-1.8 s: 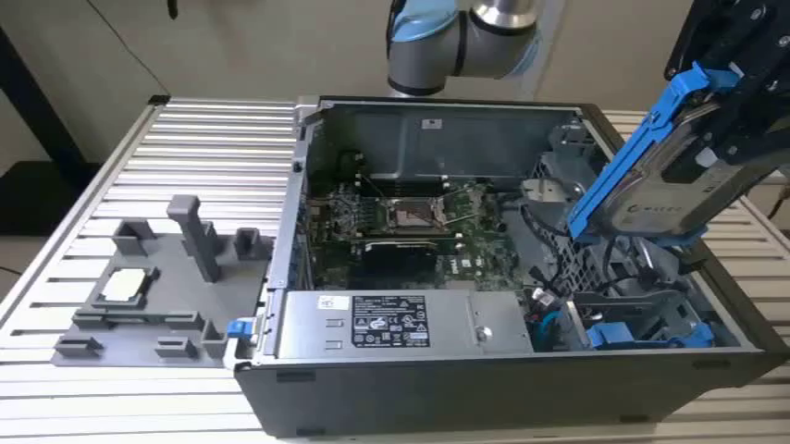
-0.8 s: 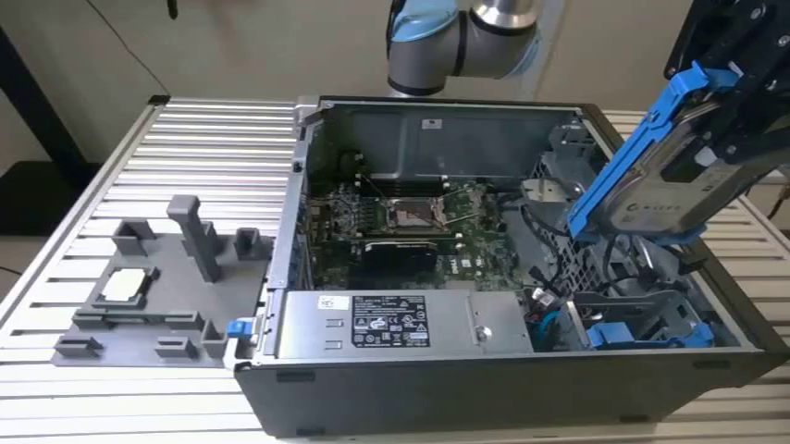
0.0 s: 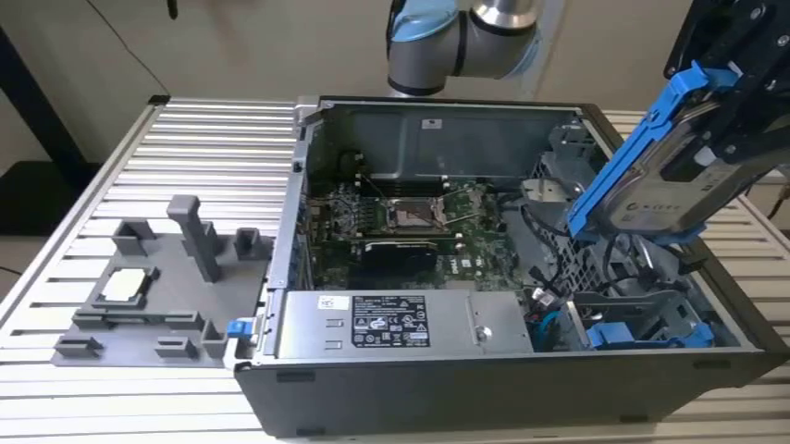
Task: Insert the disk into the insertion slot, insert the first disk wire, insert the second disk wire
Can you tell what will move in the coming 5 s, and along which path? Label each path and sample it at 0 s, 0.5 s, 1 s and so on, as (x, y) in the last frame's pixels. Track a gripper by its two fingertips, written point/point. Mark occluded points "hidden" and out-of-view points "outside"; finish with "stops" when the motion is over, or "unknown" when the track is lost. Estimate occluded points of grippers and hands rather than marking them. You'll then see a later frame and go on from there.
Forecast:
hard disk in blue caddy: (680, 166) (684, 176) (687, 186) (690, 196) (694, 206) (691, 211) (689, 216) (687, 221) (685, 227) (682, 232) (679, 237)
gripper: (659, 151)/(673, 174) (662, 159)/(677, 182) (666, 171)/(682, 193) (673, 185)/(691, 207) (671, 193)/(689, 215) (669, 199)/(688, 221) (668, 203)/(686, 225) (664, 208)/(682, 230) (662, 212)/(680, 235) (662, 217)/(680, 239) (661, 221)/(679, 243)

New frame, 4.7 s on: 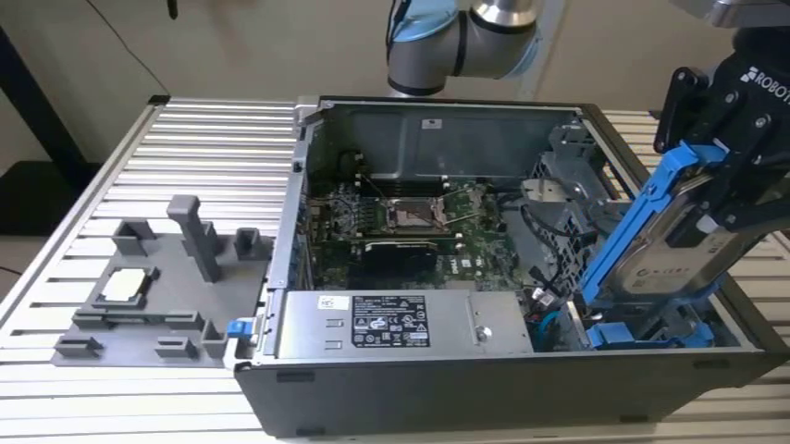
hard disk in blue caddy: (681, 234) (678, 239) (675, 244) (672, 249) (669, 253) (665, 257) (661, 260) (661, 260) (665, 255) (669, 248) (670, 245)
gripper: (662, 218)/(680, 240) (660, 223)/(677, 245) (658, 229)/(675, 251) (656, 234)/(673, 256) (653, 239)/(670, 261) (651, 242)/(667, 264) (646, 248)/(661, 269) (645, 249)/(660, 271) (651, 240)/(667, 262) (654, 231)/(670, 254) (654, 231)/(670, 253)

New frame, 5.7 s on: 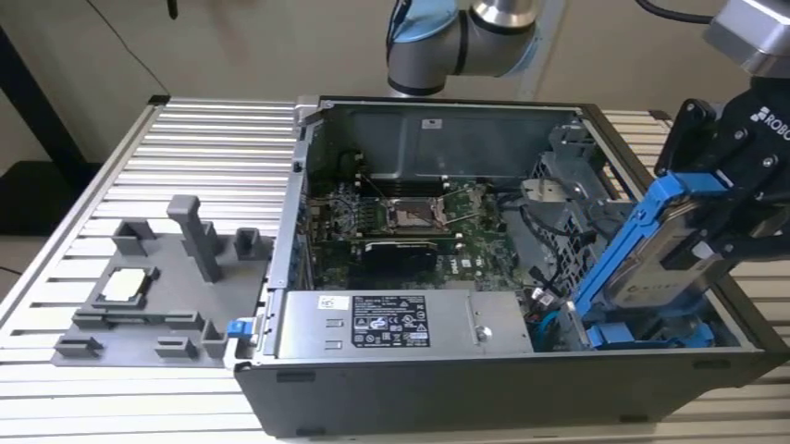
hard disk in blue caddy: (676, 252) (680, 255) (680, 258) (676, 263) (672, 267) (667, 272) (662, 277) (658, 282) (655, 284) (653, 286) (639, 303)
gripper: (658, 239)/(674, 262) (663, 244)/(679, 268) (661, 244)/(676, 267) (659, 248)/(674, 271) (654, 255)/(669, 278) (649, 261)/(663, 284) (644, 268)/(657, 290) (639, 274)/(652, 296) (635, 279)/(648, 301) stops

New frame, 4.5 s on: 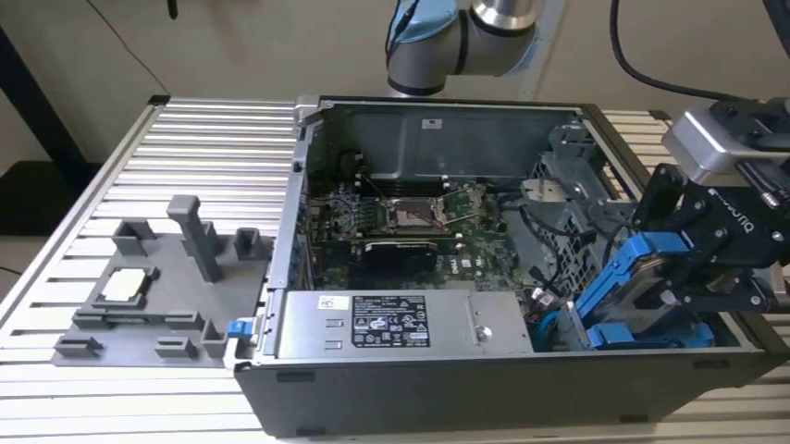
hard disk in blue caddy: (653, 286) (639, 303) (625, 319) (620, 326) stops
gripper: (635, 279)/(648, 301) (634, 278)/(648, 303) (633, 270)/(654, 307) (654, 250)/(678, 287) (692, 246)/(720, 282) (691, 239)/(719, 273) (686, 240)/(713, 273) (685, 242)/(712, 275) stops

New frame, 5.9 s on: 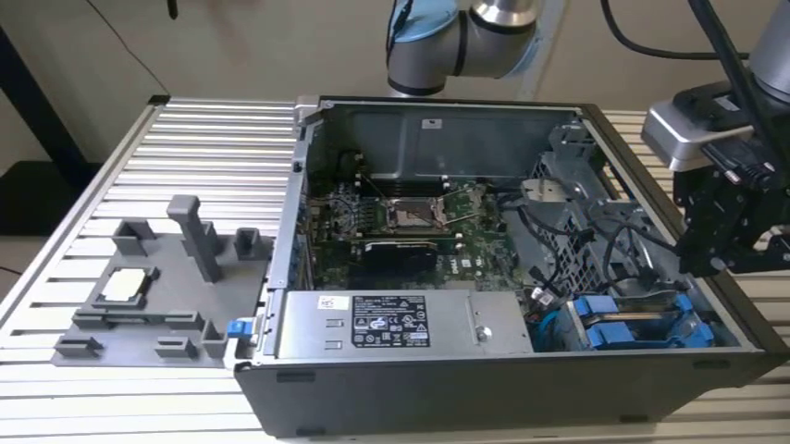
gripper: (689, 250)/(705, 269) (690, 250)/(705, 269) (690, 251)/(704, 268) (694, 255)/(701, 264) (694, 255)/(701, 264) (693, 257)/(700, 265) (686, 262)/(693, 270) (684, 263)/(691, 272) (681, 260)/(687, 269) (674, 261)/(680, 269) (668, 265)/(674, 273)

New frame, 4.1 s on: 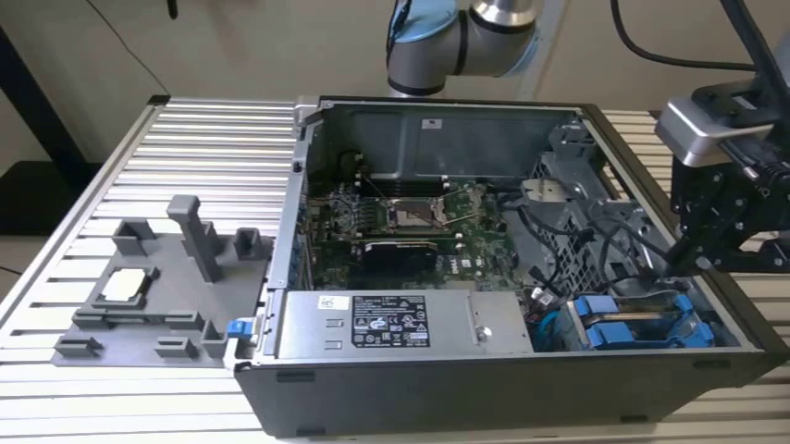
black disk cable: (626, 241) (625, 242) (623, 244) (622, 246) (621, 249) (621, 251) stops
gripper: (680, 260)/(686, 268) (672, 261)/(678, 270) (668, 266)/(674, 274) (666, 272)/(671, 281) (663, 280)/(669, 289) (661, 284)/(666, 293) (661, 286)/(666, 294) (661, 287)/(666, 295) (660, 289)/(665, 297) stops

